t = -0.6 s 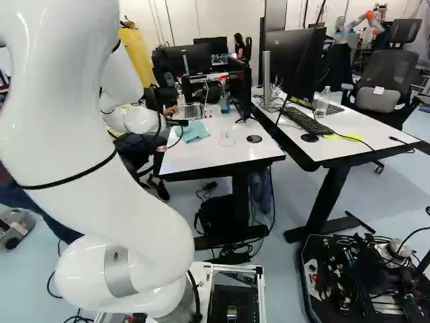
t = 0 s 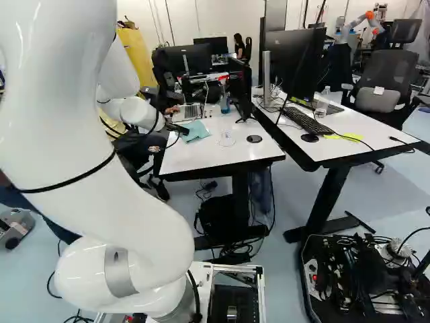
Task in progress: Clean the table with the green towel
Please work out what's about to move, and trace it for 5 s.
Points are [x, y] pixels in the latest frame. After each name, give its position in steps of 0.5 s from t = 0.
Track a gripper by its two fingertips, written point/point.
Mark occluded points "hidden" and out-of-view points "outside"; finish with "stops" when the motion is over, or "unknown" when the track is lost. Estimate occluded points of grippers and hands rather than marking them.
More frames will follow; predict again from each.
robot's right gripper: [163, 129]/[188, 135] [171, 119]/[196, 126] [185, 111]/[208, 124] [195, 110]/[212, 130] [192, 108]/[205, 131] [176, 103]/[189, 128] [177, 92]/[190, 117] [189, 95]/[204, 117] [196, 102]/[214, 118] [188, 114]/[210, 123] [182, 122]/[205, 125]

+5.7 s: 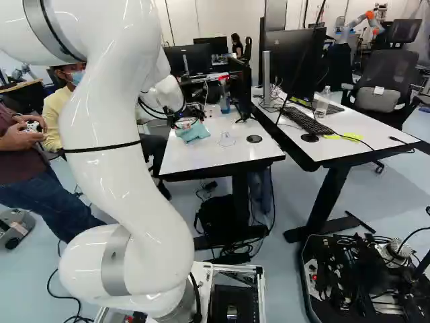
robot's right gripper: [181, 129]/[203, 123] [177, 135]/[198, 123] [172, 141]/[190, 124] [170, 141]/[187, 123] [180, 140]/[202, 127] [187, 142]/[212, 135] [181, 136]/[205, 127] [186, 137]/[210, 130] [193, 146]/[218, 145] [190, 147]/[215, 145] [184, 149]/[209, 140]

